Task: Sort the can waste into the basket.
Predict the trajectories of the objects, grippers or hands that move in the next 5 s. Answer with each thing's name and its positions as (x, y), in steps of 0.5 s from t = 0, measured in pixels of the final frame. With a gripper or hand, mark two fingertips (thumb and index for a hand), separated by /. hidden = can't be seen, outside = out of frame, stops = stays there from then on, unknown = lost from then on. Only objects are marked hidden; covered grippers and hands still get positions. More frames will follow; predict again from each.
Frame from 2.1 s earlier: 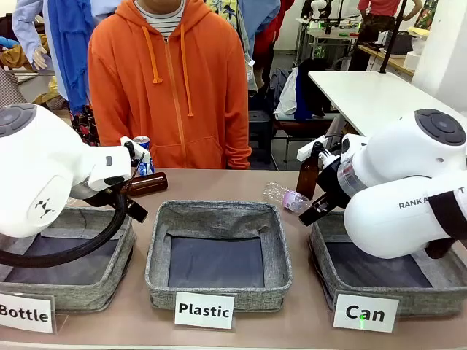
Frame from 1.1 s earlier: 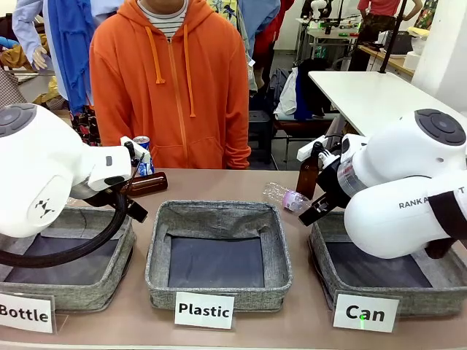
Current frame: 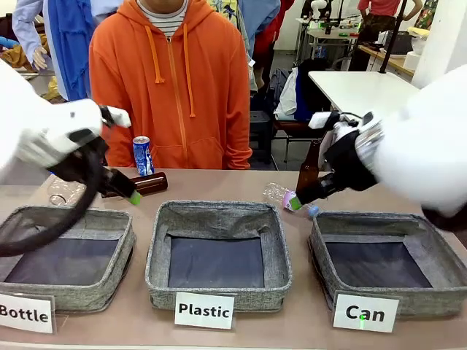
brown glass bottle: (136, 185) (136, 185) (136, 185) (136, 185) (136, 185) (138, 177) (121, 195) (101, 220) (80, 244) stops
hand on the right: outside outside outside outside (136, 175)/(129, 195) (138, 170)/(132, 186) (120, 182)/(114, 195) (97, 199)/(91, 208) (74, 215)/(67, 222) (138, 152)/(135, 150) (194, 157)/(198, 161)
robot's left gripper: (140, 205)/(112, 194) (55, 154)/(50, 151) outside outside outside outside outside outside outside outside outside
robot's right gripper: (320, 195)/(294, 205) (396, 148)/(392, 123) outside outside outside outside/(453, 138) outside/(449, 142) outside/(449, 142) outside/(450, 143) (464, 142)/(437, 150) (415, 144)/(411, 160)

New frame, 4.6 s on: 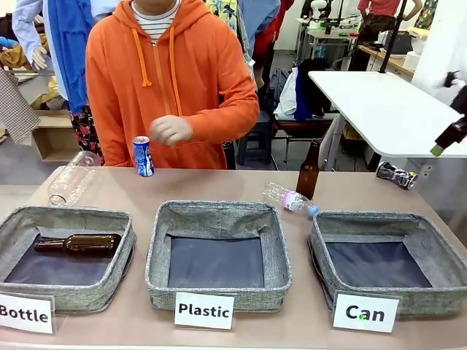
brown glass bottle: (309, 172) (309, 172) (309, 172) (309, 172) (309, 172) (309, 172) (309, 172) (277, 152) (238, 128) (190, 124) (142, 133)
crushed black can: (396, 175) (396, 175) (396, 175) (396, 175) (396, 175) (396, 175) (399, 174) (400, 173) (401, 171) (414, 206) (421, 239)
hand on the left: outside outside outside outside outside outside outside outside (144, 96)/(148, 104) (148, 112)/(156, 121) (142, 135)/(149, 148)
hand on the right: (154, 136)/(151, 132) (204, 162)/(209, 168) outside outside outside (309, 149)/(333, 147) (315, 160)/(325, 155) (278, 137)/(281, 140) (231, 104)/(229, 120) (185, 101)/(180, 116) (156, 105)/(150, 118)
robot's right gripper: (453, 142)/(432, 153) (412, 143)/(408, 159) (413, 145)/(409, 160) (398, 161)/(398, 175) (391, 169)/(390, 181) (390, 179)/(390, 180) (391, 177)/(390, 181) (400, 154)/(400, 158) (388, 171)/(393, 177) (403, 236)/(415, 245) (403, 223)/(436, 248)

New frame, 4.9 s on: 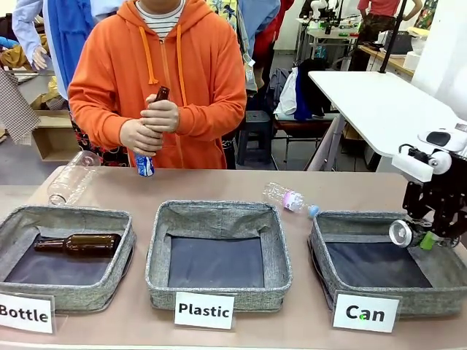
brown glass bottle: (152, 121) (101, 182) (51, 242) (48, 257) (45, 273) (41, 274) stops
crushed black can: (424, 234) (408, 258) (393, 282) stops
hand on the left: (151, 125)/(162, 136) (105, 178)/(99, 196) (58, 232)/(36, 256) (62, 206)/(43, 228) (66, 181)/(50, 200) (119, 139)/(116, 153) outside outside outside (128, 151)/(122, 160) (107, 165)/(80, 171)
hand on the right: (148, 99)/(142, 113) (186, 127)/(186, 137) (223, 155)/(231, 162) outside outside outside outside outside outside outside outside
robot's left gripper: outside outside outside outside outside outside outside/(35, 183) (22, 171)/(51, 185) (18, 169)/(48, 183) (59, 131)/(56, 133) outside
robot's right gripper: (407, 231)/(426, 246) (404, 223)/(433, 247) (393, 184)/(405, 204) (406, 155)/(415, 146) (407, 155)/(416, 141) stops

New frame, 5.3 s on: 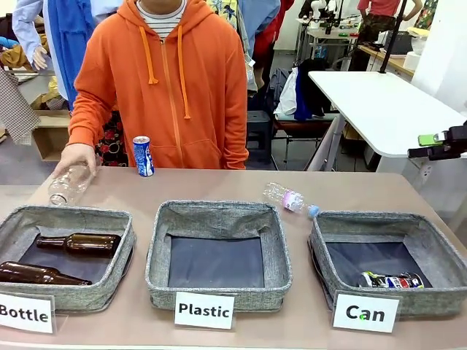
large clear plastic bottle: (74, 179) (87, 172) (117, 155) (182, 184) (207, 231) (221, 263) (220, 273) stops
hand on the left: (94, 174)/(55, 177) (104, 164)/(70, 173) (123, 140)/(104, 162) (182, 170)/(169, 189) (206, 197)/(193, 216) (193, 191)/(183, 208) (124, 138)/(123, 145) outside outside outside outside
robot's left gripper: outside outside outside outside outside outside outside outside (8, 115)/outside (81, 141)/(72, 131) (86, 144)/(80, 134)

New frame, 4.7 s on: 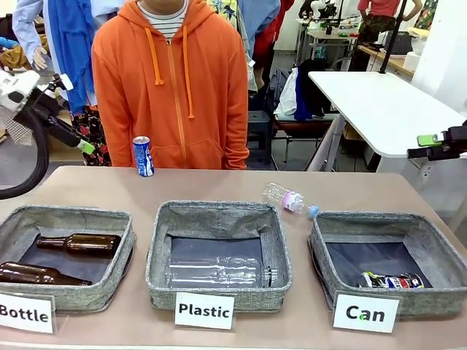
small plastic bottle with blue cap: (290, 199) (290, 199) (290, 199) (289, 199) (291, 171) (251, 183) (221, 225) (225, 244) stops
blue soda can: (143, 156) (143, 156) (143, 156) (143, 156) (143, 156) (143, 156) (143, 156) (143, 156) (141, 155) (107, 151) (45, 154)
hand on the right: outside (258, 163)/(274, 167) (269, 192)/(296, 189) (274, 203)/(303, 196) (277, 179)/(304, 168) (251, 171)/(258, 179) (225, 207)/(220, 216) (235, 196)/(231, 204) (247, 155)/(253, 158) (243, 163)/(249, 167) outside
robot's left gripper: (92, 151)/(87, 141) (85, 143)/(79, 133) (100, 157)/(99, 144) (115, 163)/(115, 151) (131, 164)/(131, 152) (141, 164)/(139, 153) (149, 163)/(148, 158) (150, 161)/(150, 159) (150, 163)/(150, 159) (116, 156)/(119, 151) (39, 163)/(46, 155)

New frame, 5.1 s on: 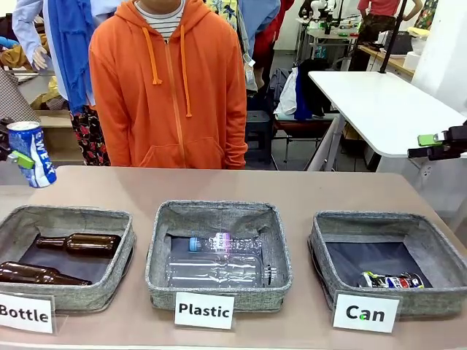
blue soda can: (33, 155) (34, 155) (114, 140) (239, 163) (333, 208) (380, 217) (380, 219) (374, 239) (369, 254) stops
robot's left gripper: (34, 165)/(42, 157) (34, 166)/(42, 158) (104, 152)/(111, 145) (242, 180)/(246, 169) (328, 217)/(326, 207) (381, 229)/(377, 219) (385, 230)/(376, 204) (385, 225)/(375, 198) (338, 170)/(328, 149) (226, 140)/(220, 130) (116, 169)/(122, 161)
robot's right gripper: (407, 154)/(417, 141) (407, 154)/(417, 141) outside outside outside outside outside outside outside (409, 161)/(410, 152) (348, 148)/(350, 136)

